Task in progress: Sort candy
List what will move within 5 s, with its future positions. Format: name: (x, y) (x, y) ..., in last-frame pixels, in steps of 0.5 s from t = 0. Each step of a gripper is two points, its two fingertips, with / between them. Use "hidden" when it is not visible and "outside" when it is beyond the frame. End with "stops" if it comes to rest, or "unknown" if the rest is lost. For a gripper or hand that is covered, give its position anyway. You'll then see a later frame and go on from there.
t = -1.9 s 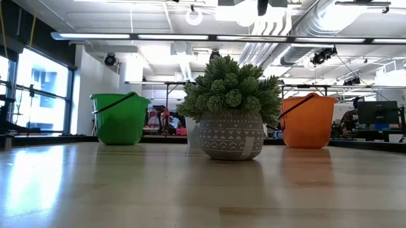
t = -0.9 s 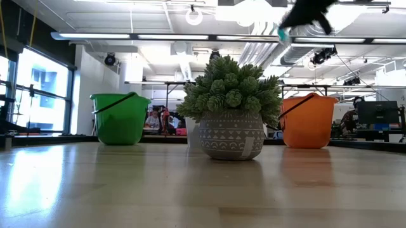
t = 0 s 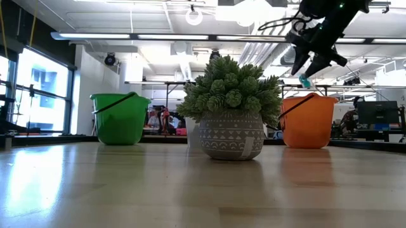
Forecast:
teal wrapped candy: (307, 83) (310, 87) (299, 86) (301, 87) (307, 89) (304, 89) (304, 91) hidden hidden hidden hidden
robot's left gripper: outside (190, 1)/outside (189, 4)/(193, 2) (188, 5)/(192, 3) (186, 7)/(191, 4) (186, 8)/(190, 5) (186, 8)/(190, 5) (186, 8)/(190, 5) (173, 23)/(175, 18) (111, 14)/(109, 2) outside
robot's right gripper: (292, 75)/(301, 79) (298, 83)/(309, 85) (292, 81)/(293, 80) (287, 76)/(299, 82) (297, 84)/(309, 88) (294, 82)/(307, 88) (302, 86)/(303, 86) (301, 86)/(309, 89) (295, 81)/(306, 88) (278, 43)/(288, 58) (311, 3)/(322, 26)

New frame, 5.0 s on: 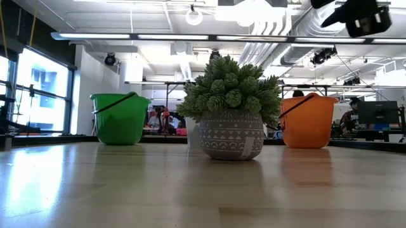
robot's right gripper: (311, 3)/(322, 26) outside/(342, 15) outside/(342, 15) outside/(342, 15) outside/(342, 15) outside/(342, 15) outside/(342, 15) outside/(342, 15) outside/(346, 12) (288, 14)/(296, 32) (273, 32)/(283, 44)

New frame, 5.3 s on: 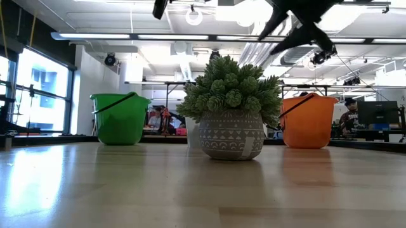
teal wrapped candy: hidden hidden hidden hidden hidden hidden hidden (243, 12) (273, 37) hidden hidden
robot's left gripper: outside outside outside outside outside outside outside outside outside (215, 3)/outside (214, 5)/outside
robot's right gripper: (259, 42)/(270, 53) outside outside outside outside outside outside outside (276, 36)/(276, 36) (304, 66)/(306, 67) (294, 68)/(300, 71)

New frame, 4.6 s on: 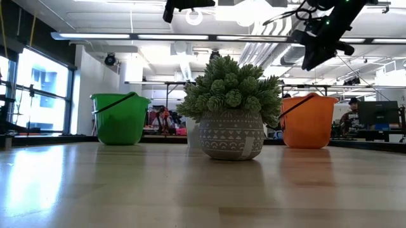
robot's left gripper: (215, 3)/outside (213, 7)/outside outside outside outside outside outside outside outside outside outside
robot's right gripper: (302, 69)/(306, 69) (290, 62)/(295, 67) (280, 22)/(283, 32) outside outside outside outside outside outside outside outside

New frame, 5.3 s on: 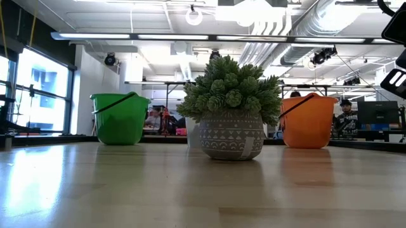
robot's left gripper: outside outside outside outside outside outside outside outside (147, 5)/outside (119, 34)/(115, 26) (111, 36)/(108, 28)
robot's right gripper: outside (402, 56)/(379, 65) (358, 52)/(345, 52) (355, 43)/(343, 45) (355, 30)/(343, 34) stops

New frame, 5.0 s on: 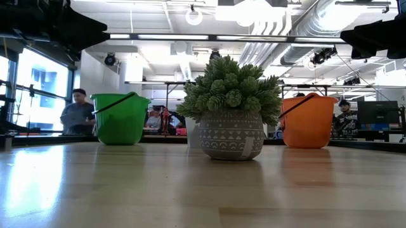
robot's left gripper: (111, 36)/(108, 28) (102, 35)/(97, 26) (101, 46)/(95, 38) (101, 48)/(95, 39) (100, 48)/(93, 37) (92, 48)/(85, 34) stops

